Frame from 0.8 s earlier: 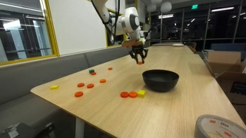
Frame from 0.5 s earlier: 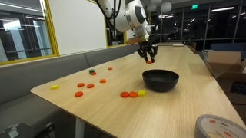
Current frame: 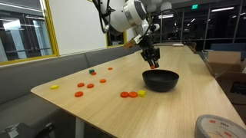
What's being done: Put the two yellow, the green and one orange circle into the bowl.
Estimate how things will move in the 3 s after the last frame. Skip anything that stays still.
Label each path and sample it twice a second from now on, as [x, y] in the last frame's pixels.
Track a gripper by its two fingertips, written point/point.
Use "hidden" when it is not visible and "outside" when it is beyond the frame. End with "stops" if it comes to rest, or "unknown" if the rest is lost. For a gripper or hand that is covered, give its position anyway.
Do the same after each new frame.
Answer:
gripper: [158, 67]/[153, 68] [158, 75]/[152, 74] [156, 70]/[146, 69] [142, 54]/[129, 54] [132, 43]/[118, 44] [129, 38]/[114, 40] [120, 45]/[105, 44]

